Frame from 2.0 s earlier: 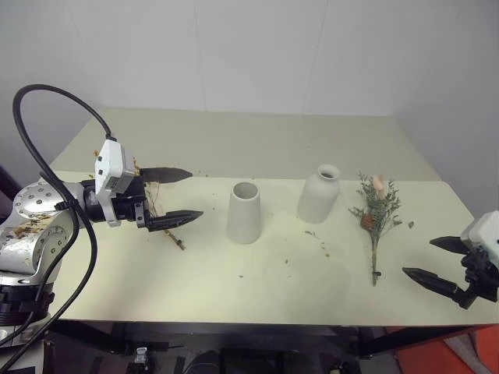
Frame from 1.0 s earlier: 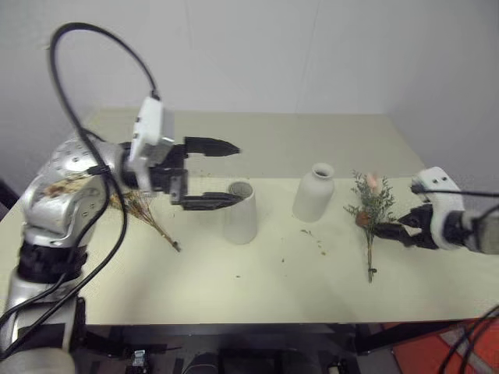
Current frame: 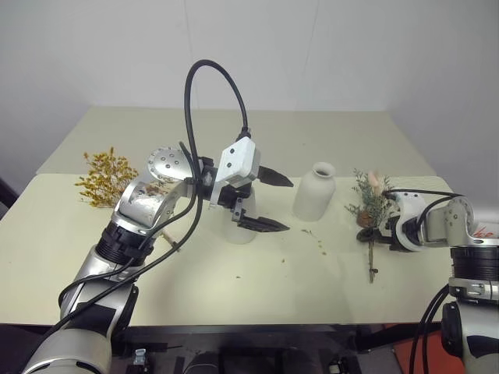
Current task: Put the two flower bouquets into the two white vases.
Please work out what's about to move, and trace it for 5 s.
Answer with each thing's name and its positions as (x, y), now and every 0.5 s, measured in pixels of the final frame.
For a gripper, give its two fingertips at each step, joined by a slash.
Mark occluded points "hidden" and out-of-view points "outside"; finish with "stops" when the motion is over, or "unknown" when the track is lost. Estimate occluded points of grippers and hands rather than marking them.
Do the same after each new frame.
green dried bouquet with pine cone: (374, 217) (374, 214) (383, 187) (407, 104) (378, 57) (359, 71) (351, 86) (313, 133) (324, 134) stops
left gripper: (294, 185)/(290, 228) (288, 184)/(285, 227) (282, 179)/(280, 221) (269, 170)/(270, 210) (264, 162)/(267, 203) (256, 160)/(261, 198) (254, 158)/(261, 196) (253, 157)/(260, 195) (246, 111)/(264, 146) (187, 102)/(193, 104) (148, 132)/(153, 138)
right gripper: (357, 237)/(380, 235) (367, 240)/(375, 237) (371, 222)/(378, 218) (368, 169)/(378, 163) (327, 136)/(338, 131) (312, 149)/(324, 145) (309, 163)/(321, 157) (300, 150)/(338, 146) (318, 170)/(356, 155) (303, 184)/(333, 149) (259, 192)/(272, 156)

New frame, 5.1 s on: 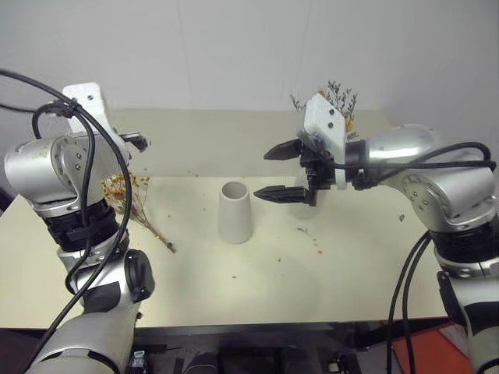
yellow dried flower bouquet: (121, 192) (121, 192) (121, 192) (121, 192) (121, 192) (128, 138) (129, 75) (170, 43) (207, 43) (208, 62) (222, 97)
left gripper: (143, 136)/(148, 143) (133, 173)/(147, 181) (143, 203)/(163, 203) (146, 221)/(168, 212) (149, 223)/(160, 220) (154, 182)/(160, 181) (160, 128)/(165, 130) (198, 105)/(203, 107) (237, 117)/(241, 120) (244, 136)/(248, 139) (242, 147)/(249, 158)
right gripper: (253, 193)/(264, 157) (241, 189)/(248, 153) (242, 188)/(251, 153) (244, 188)/(255, 153) (246, 187)/(258, 153) (251, 190)/(264, 156) (257, 195)/(272, 161) (270, 205)/(288, 173) (284, 214)/(309, 188) (288, 223)/(314, 198) (287, 226)/(312, 201)

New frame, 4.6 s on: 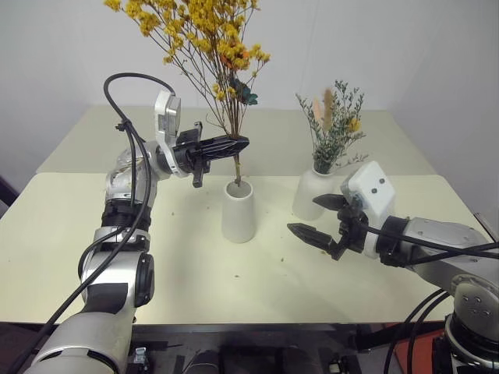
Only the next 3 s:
yellow dried flower bouquet: (209, 66) (226, 109) (248, 144) stops
left gripper: (246, 139)/(249, 142) (241, 150)/(249, 164) (238, 155)/(246, 183) (213, 164)/(222, 196) (187, 174)/(197, 208) (170, 174)/(182, 211) (167, 157)/(182, 196)
right gripper: (287, 225)/(312, 200) (287, 226)/(312, 201) (288, 228)/(313, 202) (316, 228)/(341, 203) (344, 229)/(370, 204) (368, 230)/(394, 204) (386, 228)/(412, 202)

